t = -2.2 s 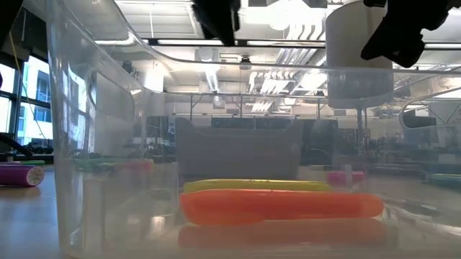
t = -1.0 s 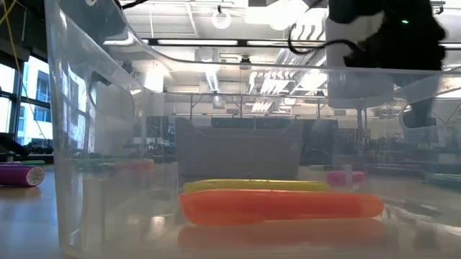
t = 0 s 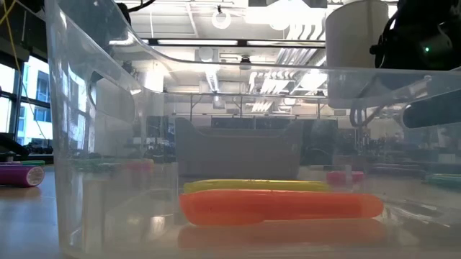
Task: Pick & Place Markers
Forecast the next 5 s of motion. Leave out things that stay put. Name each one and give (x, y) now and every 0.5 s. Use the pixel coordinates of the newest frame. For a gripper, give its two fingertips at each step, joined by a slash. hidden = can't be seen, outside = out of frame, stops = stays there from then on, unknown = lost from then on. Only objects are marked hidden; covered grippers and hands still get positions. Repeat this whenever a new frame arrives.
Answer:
thin dark pen: (441, 167) (441, 167) (441, 167) (441, 164) (435, 137) (387, 71) (264, 49) hidden hidden hidden hidden
robot's left gripper: (118, 61)/(118, 61) (124, 56)/(124, 56) (124, 56)/(124, 56) (123, 56)/(123, 56) (128, 60)/(128, 60) (130, 67)/(130, 67) (114, 90)/(114, 90) (115, 91)/(115, 91) (122, 89)/(122, 88) (134, 87)/(137, 83) (125, 94)/(131, 90)
robot's right gripper: outside outside outside outside outside (385, 59)/(385, 59) (236, 54)/(237, 54) (213, 110)/(214, 109) (222, 107)/(227, 105) (236, 86)/(238, 86) (248, 92)/(250, 93)

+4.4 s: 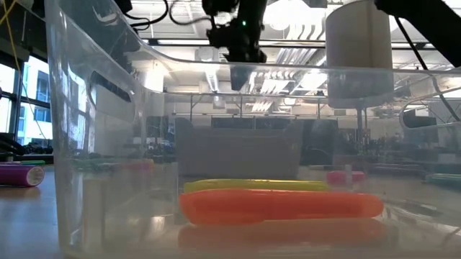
dark green marker: (94, 164) (94, 164) (94, 164) (94, 164) (71, 163) (67, 149) hidden hidden hidden hidden hidden
robot's left gripper: (133, 88)/(136, 84) (130, 89)/(136, 85) (97, 126)/(105, 127) (80, 145)/(88, 146) (77, 154)/(85, 155) (73, 156)/(76, 156) (112, 96)/(115, 95) (204, 54)/(206, 52) (244, 89)/(249, 86) (255, 61)/(262, 54) (203, 74)/(203, 73)
robot's right gripper: (236, 89)/(239, 89) (242, 90)/(244, 91) (284, 76)/(287, 78) (298, 72)/(299, 73) (297, 73)/(298, 73) (323, 74)/(323, 74) (378, 77)/(378, 77) (415, 94)/(415, 94) (415, 85)/(415, 85) stops

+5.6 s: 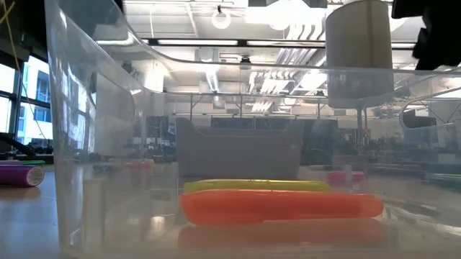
green highlighter: (448, 181) (448, 181) (448, 181) (448, 181) (448, 181) (448, 181) (448, 180) (447, 180) (436, 143) (409, 52) hidden
robot's left gripper: (96, 70)/(96, 70) (91, 76)/(91, 76) (90, 75)/(90, 75) (88, 74)/(88, 74) (86, 73)/(86, 73) (86, 73)/(86, 73) (82, 68)/(82, 68) (84, 64)/(84, 64) (87, 61)/(87, 61) (87, 51)/(87, 51) (99, 32)/(99, 32)
robot's right gripper: (419, 74)/(419, 74) outside outside outside outside outside outside outside outside (445, 107)/(446, 108) outside

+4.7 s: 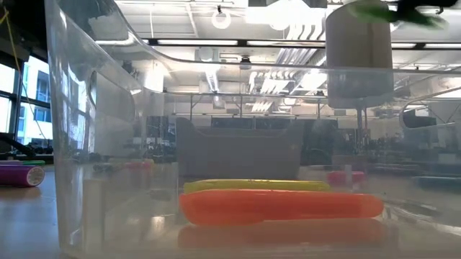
green highlighter: (398, 16) hidden (354, 129) (364, 192) (368, 193) stops
dark gray marker: (107, 168) (107, 168) (107, 168) (107, 168) (107, 168) (107, 168) (106, 168) (104, 162) (114, 135) (123, 108) (182, 105)
robot's left gripper: (91, 46)/(91, 46) (100, 31)/(100, 31) (100, 32)/(100, 32) (113, 57)/(114, 52) (111, 79)/(120, 60) (94, 114)/(111, 110) (95, 138)/(113, 137) (85, 155)/(104, 157) (86, 158)/(89, 159) (107, 110)/(109, 109) (201, 67)/(202, 67)
robot's right gripper: (396, 23)/(396, 25) (335, 13)/(333, 18) (366, 3)/(350, 29) outside (365, 48)/(365, 48) (336, 79)/(336, 80) (333, 84)/(333, 84) (332, 60)/(332, 60) (333, 58)/(333, 58) (352, 66)/(352, 66) (376, 107)/(376, 107)

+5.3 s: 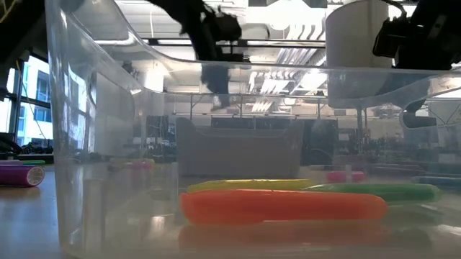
pink highlighter: (346, 177) (346, 177) (346, 177) (346, 177) (346, 177) (346, 177) (346, 177) (341, 89) (337, 1) (305, 37) (280, 129)
robot's left gripper: (228, 94)/(228, 94) (226, 115)/(228, 117) (236, 68)/(240, 68) (235, 25)/(235, 25) (149, 62)/(149, 62) (134, 52)/(134, 52) (137, 52)/(137, 52) (135, 52)/(135, 52) (132, 53)/(132, 53) (128, 50)/(128, 50) (122, 49)/(121, 42)
robot's right gripper: (378, 96)/(378, 96) (386, 94)/(386, 94) (363, 92)/(363, 92) (348, 75)/(348, 75) (354, 96)/(354, 96) (365, 158)/(356, 156) (362, 193)/(350, 189) (375, 149)/(374, 149) outside (326, 48)/(324, 53) (323, 60)/(313, 76)

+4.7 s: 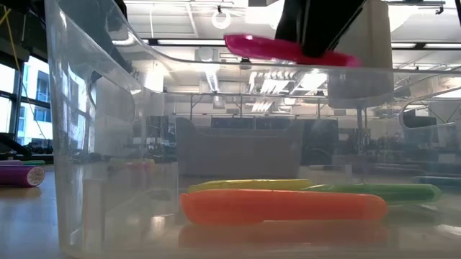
pink highlighter: (292, 52) (272, 181) stops
purple marker: (20, 176) (20, 176) (20, 176) (20, 176) (20, 176) (118, 122) (215, 69) hidden hidden hidden hidden
robot's left gripper: (126, 48)/(126, 48) (127, 53)/(126, 41) (111, 42)/(103, 29) (25, 117)/outside outside (115, 95)/(113, 92) (232, 52)/(232, 50) (248, 101)/(250, 99) (250, 82)/(254, 76) (210, 56)/(210, 56) (147, 68)/(147, 68)
robot's right gripper: (313, 57)/(310, 63) (331, 72)/(327, 77) (378, 68)/(377, 69) (404, 41)/(404, 41) (428, 28)/(428, 28) (427, 31)/(427, 31) (409, 34)/(409, 34) (394, 32)/(394, 32) (391, 33)/(391, 33) (395, 35)/(395, 35) outside

